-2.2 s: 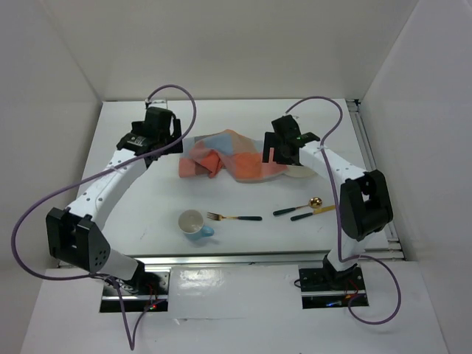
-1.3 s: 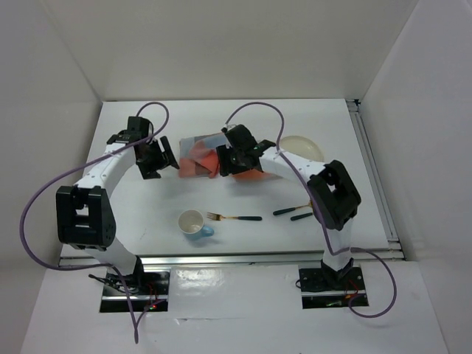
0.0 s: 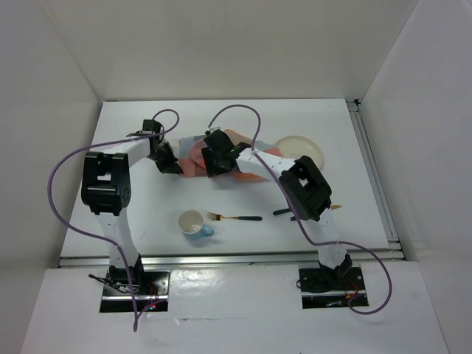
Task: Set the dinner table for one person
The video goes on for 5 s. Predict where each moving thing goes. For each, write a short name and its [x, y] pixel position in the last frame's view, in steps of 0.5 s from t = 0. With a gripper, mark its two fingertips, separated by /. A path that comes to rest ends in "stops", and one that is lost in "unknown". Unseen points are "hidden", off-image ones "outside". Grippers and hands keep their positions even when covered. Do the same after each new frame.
checked cloth placemat: [232, 156] [230, 153] [223, 148] [221, 139] [219, 116] [210, 112] [209, 141] [210, 148] [216, 154] [222, 161] [224, 164]
robot's left gripper: [181, 172]/[181, 172] [178, 147]/[178, 147] [165, 117]/[165, 117] [142, 90]/[142, 90] [153, 79]/[153, 79] [142, 108]/[142, 108] [138, 140]/[139, 140] [162, 161]/[162, 161] [171, 171]/[171, 171] [177, 182]/[177, 182] [176, 183]/[176, 183]
robot's right gripper: [209, 173]/[219, 170] [219, 161]/[219, 161] [249, 116]/[249, 116] [282, 114]/[282, 114] [287, 71]/[287, 71] [275, 103]/[275, 103] [261, 152]/[261, 152] [250, 158]/[250, 158] [259, 174]/[259, 174] [270, 187]/[270, 187] [274, 192]/[274, 192]

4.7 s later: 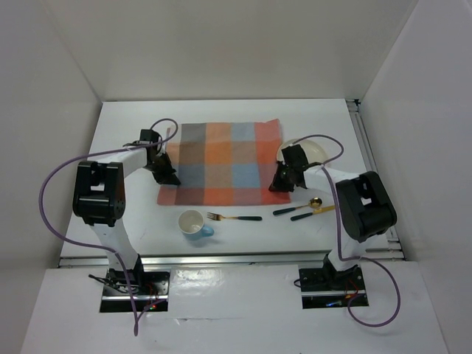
cream plate: [302, 159] [302, 160] [302, 160] [302, 160] [290, 141] [249, 136] [229, 154] [223, 165] stops
light blue mug: [195, 225] [195, 225] [195, 225] [195, 225] [195, 225] [195, 225] [195, 225] [195, 225] [195, 225] [194, 220] [220, 186]
robot's left gripper: [177, 183]/[177, 183] [174, 180]/[174, 180] [167, 166]/[167, 166] [150, 152]/[166, 145] [149, 152]/[165, 146] [155, 152]/[167, 147] [153, 152]/[165, 147] [151, 153]/[164, 147] [142, 148]/[155, 142] stops
robot's right gripper: [272, 189]/[272, 189] [276, 195]/[276, 195] [289, 167]/[307, 176] [318, 174]/[329, 185] [328, 172]/[328, 172] [273, 141]/[273, 141] [245, 164]/[248, 164] [242, 156]/[261, 159] [194, 217]/[211, 205] [199, 211]/[199, 211] [221, 167]/[222, 167]

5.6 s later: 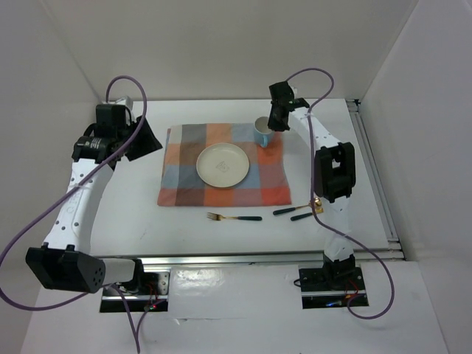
gold spoon with dark handle: [298, 207] [298, 207] [298, 207] [298, 207] [298, 207] [297, 201] [279, 165] [264, 173] [261, 177] stops
robot's left gripper: [148, 151]/[161, 146] [157, 161]/[171, 156] [162, 161]/[176, 157] [166, 163]/[180, 159] stops
robot's right gripper: [275, 128]/[275, 129] [264, 126]/[281, 131] [288, 137]/[306, 146] [284, 203]/[292, 209] [281, 206]/[290, 214] [286, 208]/[289, 211] [277, 172]/[281, 173] [259, 185]/[263, 185] [256, 184]/[270, 185] [293, 199]/[306, 210] [299, 211]/[307, 219]

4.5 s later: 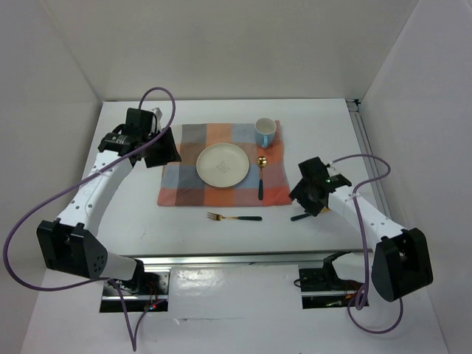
gold knife with dark handle: [316, 212] [316, 212] [308, 193] [275, 178] [272, 178] stops
gold fork with dark handle: [235, 218] [235, 218] [235, 218] [235, 218] [235, 218] [235, 217] [236, 216] [229, 227] [189, 170] [188, 159] [183, 165]
robot's left gripper: [166, 163]/[180, 159] [167, 163]/[181, 159] [167, 163]/[181, 159] [169, 163]/[183, 160] [176, 173]/[191, 170] [169, 162]/[185, 157] [167, 162]/[183, 158] [155, 135]/[171, 129] [143, 131]/[158, 124] [142, 131]/[157, 125] [141, 134]/[156, 127]
robot's right gripper: [293, 199]/[306, 210] [299, 211]/[307, 219] [301, 203]/[303, 204] [273, 186]/[275, 186] [261, 183]/[273, 182] [236, 216]/[248, 206] [239, 220]/[242, 216] [235, 232]/[236, 230] [191, 175]/[193, 175] [188, 164]/[189, 164] [179, 162]/[185, 164]

